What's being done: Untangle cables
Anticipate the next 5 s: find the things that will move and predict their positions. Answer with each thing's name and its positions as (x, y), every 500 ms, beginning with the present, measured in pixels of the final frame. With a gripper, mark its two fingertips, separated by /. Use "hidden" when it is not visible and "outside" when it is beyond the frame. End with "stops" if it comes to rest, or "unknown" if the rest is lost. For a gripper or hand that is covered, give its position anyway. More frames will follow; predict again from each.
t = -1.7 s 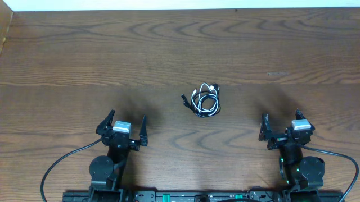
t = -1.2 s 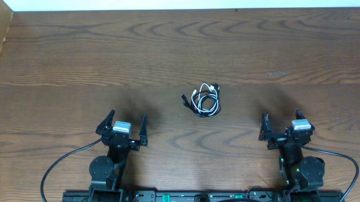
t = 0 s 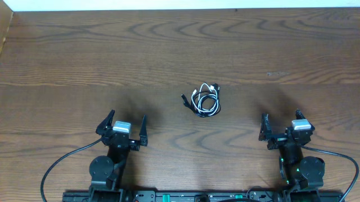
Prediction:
robot's left gripper: (115, 112)/(144, 118) (115, 112)/(144, 118) (115, 113)/(144, 117) (116, 112)/(144, 114) (121, 109)/(149, 110) (129, 115)/(155, 116) (121, 124)/(149, 123) (148, 129)/(174, 137) (153, 120)/(180, 129) (147, 113)/(175, 121) (149, 108)/(176, 117)

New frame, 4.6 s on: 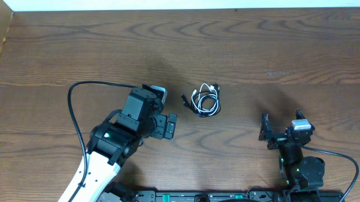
white cable: (206, 100) (206, 100) (206, 100) (206, 100) (206, 100) (206, 100) (206, 100) (206, 100) (207, 101) (209, 103) (212, 106)
robot's left gripper: (148, 111)/(175, 120) (149, 108)/(176, 116) (149, 108)/(176, 116) (148, 110)/(176, 119) (155, 105)/(181, 112) (174, 79)/(199, 86) (190, 88)/(211, 98) (195, 92)/(213, 103) (200, 84)/(217, 95) (200, 93)/(212, 101) (205, 102)/(208, 104)
robot's right gripper: (263, 114)/(294, 111) (263, 114)/(294, 111) (263, 114)/(294, 111) (263, 114)/(294, 111) (263, 115)/(294, 113) (262, 114)/(291, 112) (256, 114)/(284, 113) stops

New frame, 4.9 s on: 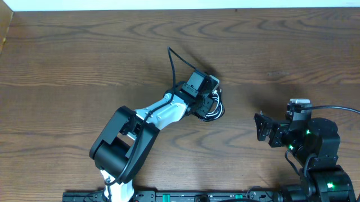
white cable: (211, 105) (215, 110) (219, 114) (223, 117) (223, 119) (222, 119) (221, 119) (220, 119) (224, 120) (221, 125) (219, 127)
black cable: (208, 107) (213, 113) (218, 118) (222, 121) (225, 123) (226, 124) (225, 125) (224, 126) (223, 128) (218, 132) (218, 134)
robot's left gripper: (202, 99)/(211, 105) (206, 107)/(207, 107) (216, 111)/(217, 112) (224, 114)/(224, 115) (214, 119)/(214, 119) (211, 117)/(212, 117) (210, 117)/(211, 117) (217, 117)/(218, 117) (228, 118)/(229, 118) (220, 121)/(221, 121) (199, 116)/(211, 122)
robot's right gripper: (256, 115)/(283, 114) (255, 116)/(283, 115) (246, 120)/(269, 118) (238, 121)/(243, 121) (274, 136)/(276, 136) (251, 121)/(262, 125) (235, 124)/(247, 124) (233, 117)/(246, 116) (232, 118)/(244, 118) (233, 121)/(233, 121) (242, 132)/(242, 132)

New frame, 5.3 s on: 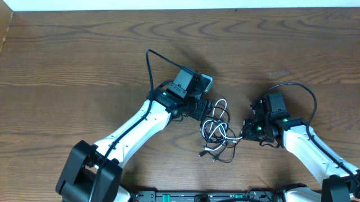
white cable: (218, 128) (218, 128) (220, 130) (212, 121) (206, 113) (205, 113) (204, 113) (204, 113) (206, 114) (210, 115) (211, 115)
black cable: (218, 136) (218, 136) (221, 137) (210, 120) (201, 107) (195, 109) (190, 120) (190, 120) (191, 120) (195, 120) (197, 122)
robot's left gripper: (199, 104)/(211, 110) (202, 111)/(212, 116) (209, 113)/(210, 114) (193, 84)/(194, 84) (184, 92)/(184, 92) (155, 77)/(158, 77) (179, 93)/(200, 96) (196, 105)/(212, 107) (207, 106)/(211, 106) (217, 100)/(217, 100) (225, 100)/(225, 101)
robot's right gripper: (244, 132)/(244, 132) (244, 132)/(244, 132) (244, 132)/(244, 132) (245, 132)/(245, 132) (244, 129)/(246, 130) (244, 130)/(247, 130) (243, 129)/(247, 130) (243, 130)/(247, 130) (243, 130)/(247, 130) (240, 123)/(244, 123) (224, 107)/(232, 107)

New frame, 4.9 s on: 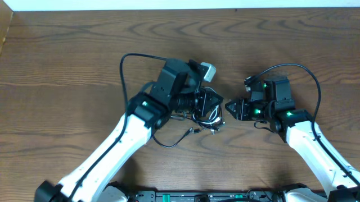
white cable: (210, 112) (213, 124) (212, 129) (192, 119) (160, 99) (154, 109) (154, 109) (154, 109) (157, 109) (166, 108) (185, 105)
black cable: (196, 119) (201, 132) (203, 136) (200, 130) (192, 115) (187, 112) (187, 112) (188, 112) (190, 112) (200, 109) (216, 106)
robot's left gripper: (222, 99)/(223, 99) (225, 99)/(226, 99) (219, 102)/(219, 102) (174, 91)/(175, 91) (111, 69)/(112, 69) (128, 78)/(143, 74) (184, 97)/(197, 97) (195, 100)/(207, 102) (205, 100)/(215, 102) (220, 95)/(221, 95) (227, 98)/(228, 99)
robot's right gripper: (226, 106)/(233, 106) (216, 114)/(224, 113) (225, 134)/(227, 134) (237, 133)/(237, 133) (273, 115)/(273, 115) (266, 114)/(266, 114) (266, 115)/(266, 115) (266, 116)/(266, 116) (266, 116)/(266, 117) (266, 116)/(266, 117) (240, 104)/(245, 104)

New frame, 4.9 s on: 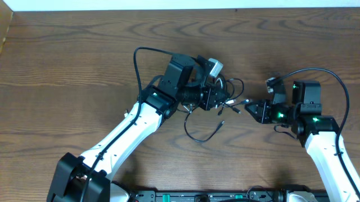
white cable: (184, 105) (186, 107) (188, 108) (191, 107) (202, 106) (200, 103) (167, 98) (193, 112) (203, 109) (203, 108) (195, 108)
black cable: (217, 105) (211, 111) (215, 113) (218, 113) (224, 111) (223, 108) (178, 98) (216, 117) (219, 119) (221, 118) (223, 113)
robot's left gripper: (228, 95)/(229, 96) (231, 102)/(232, 102) (237, 106)/(238, 106) (239, 104)/(239, 104) (243, 93)/(243, 94) (216, 87)/(217, 88) (181, 80)/(181, 80) (224, 106)/(225, 107) (236, 103)/(236, 104) (232, 98)/(233, 99) (185, 92)/(185, 92)
robot's right gripper: (244, 105)/(248, 106) (236, 104)/(242, 103) (241, 110)/(248, 112) (234, 120)/(241, 123) (235, 128)/(239, 129) (262, 138)/(264, 139) (275, 118)/(278, 119) (234, 104)/(240, 106) (229, 127)/(235, 130) (239, 136)/(248, 139) (283, 133)/(291, 136)

